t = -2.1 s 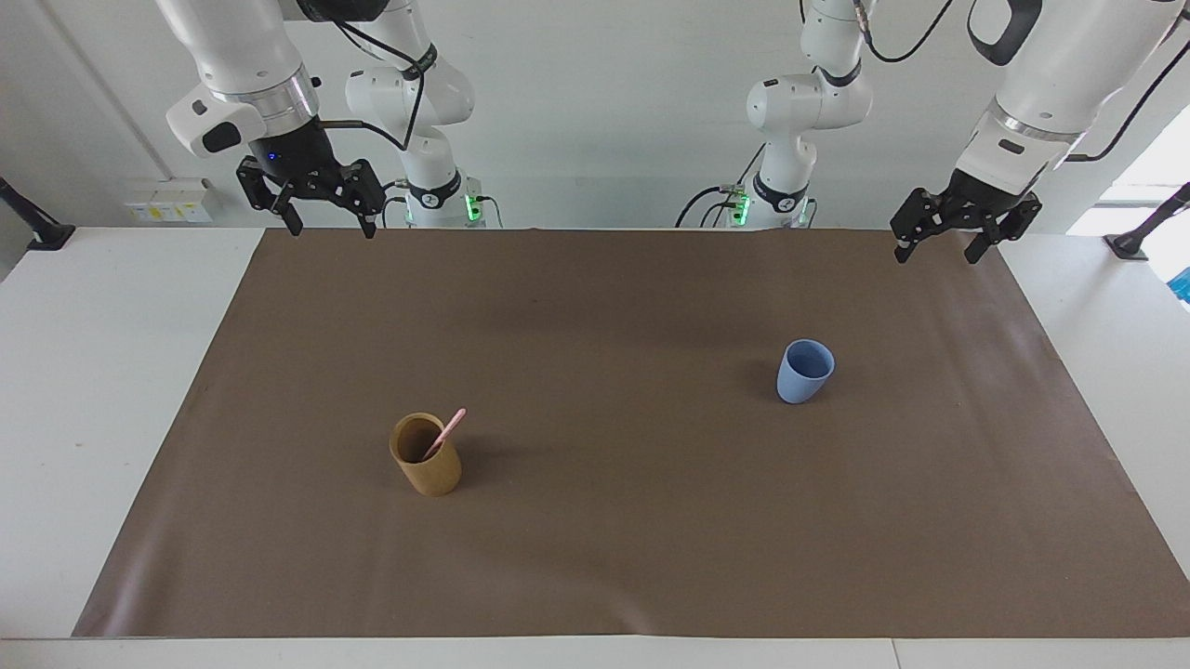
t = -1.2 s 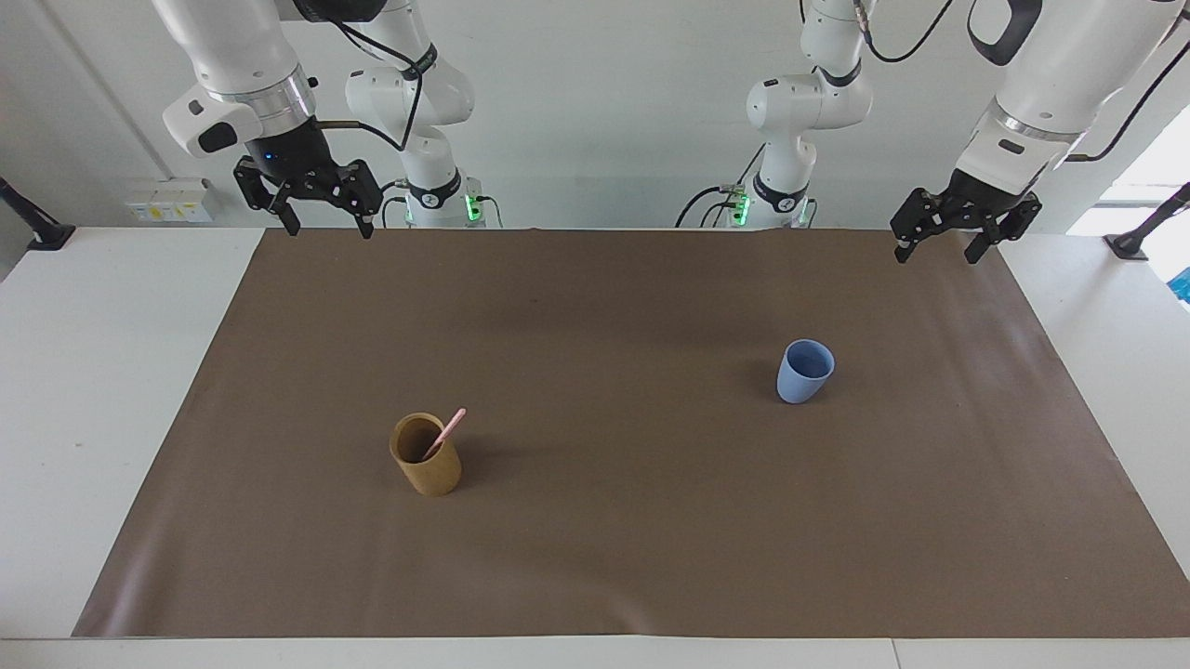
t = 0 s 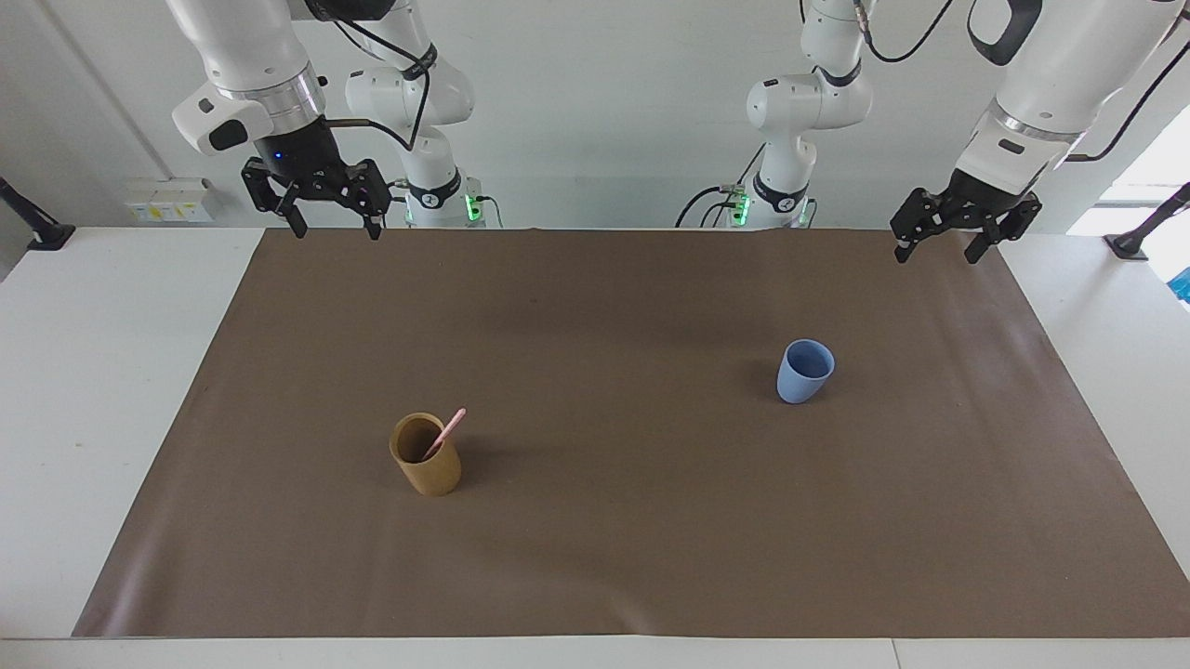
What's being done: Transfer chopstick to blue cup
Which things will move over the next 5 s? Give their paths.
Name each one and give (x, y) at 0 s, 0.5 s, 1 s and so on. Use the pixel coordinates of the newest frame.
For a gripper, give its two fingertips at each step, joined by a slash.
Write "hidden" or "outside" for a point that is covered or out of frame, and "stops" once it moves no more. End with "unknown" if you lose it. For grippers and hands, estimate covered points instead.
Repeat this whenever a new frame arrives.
pink chopstick: (441, 440) (441, 440) (441, 440) (441, 440) (441, 440) (441, 440) (441, 440) (441, 440) (441, 441) (429, 428) (423, 397)
blue cup: (805, 372) (805, 372) (805, 372) (805, 372) (805, 372) (805, 372) (787, 370) (676, 357) (639, 355) (626, 361) (612, 367)
robot's left gripper: (905, 258)/(970, 258) (902, 254)/(967, 253) (888, 279)/(950, 278) (835, 334)/(888, 332) (797, 353)/(846, 351) (815, 362)/(828, 362) (817, 364)/(820, 364) (698, 354)/(701, 353) (657, 354)/(660, 354) (635, 361)/(637, 361) (619, 364)/(643, 363)
robot's right gripper: (312, 232)/(381, 233) (316, 234)/(386, 236) (355, 268)/(426, 267) (383, 299)/(455, 296) (412, 343)/(478, 343) (425, 375)/(488, 377) (428, 401)/(477, 403) (437, 413)/(466, 414) (456, 416)/(462, 416) (420, 402)/(427, 403) (371, 326)/(378, 327)

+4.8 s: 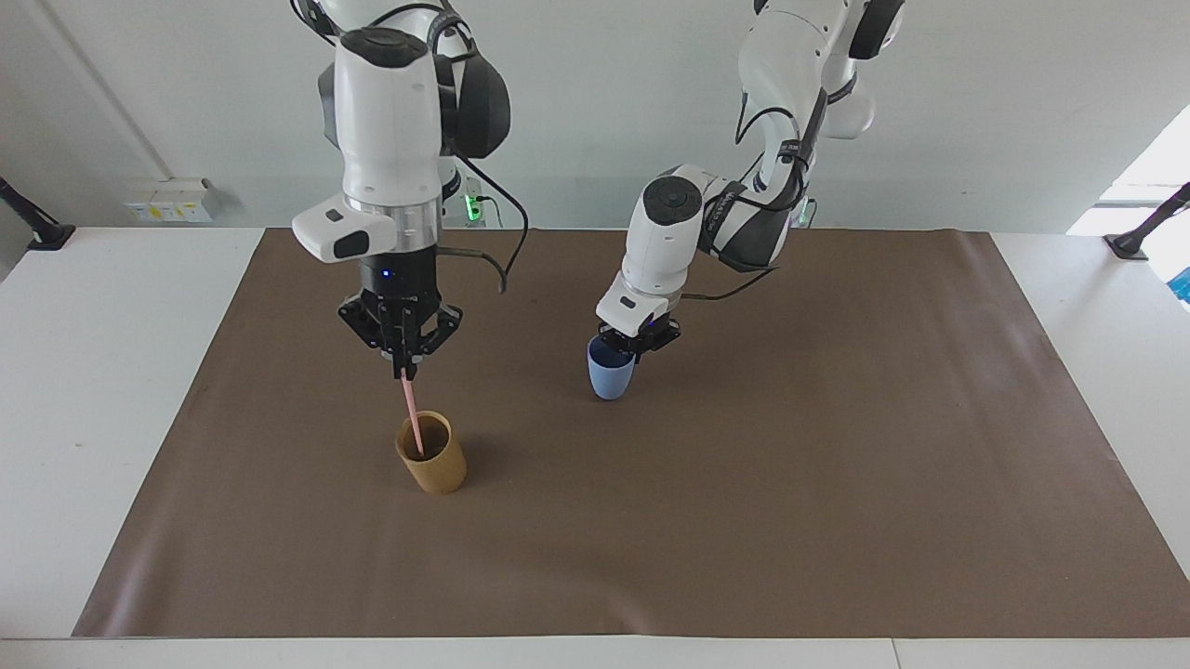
pink chopstick: (413, 411) (437, 377) (452, 355) (586, 312) (596, 309) (602, 324) (588, 357) stops
robot's left gripper: (628, 364)/(634, 363) (614, 365)/(661, 361) (713, 350)/(768, 343) (835, 316)/(896, 316) (891, 280)/(955, 282) (880, 275)/(945, 278) (900, 276)/(964, 277) stops
robot's right gripper: (391, 357)/(398, 358) (387, 319)/(393, 319) (461, 302)/(467, 302) (569, 278)/(575, 277) (588, 289)/(593, 288) (594, 307)/(599, 306) (584, 312)/(623, 306) (534, 302)/(598, 295) (373, 265)/(439, 268) (301, 240)/(367, 249) (281, 238)/(347, 249)

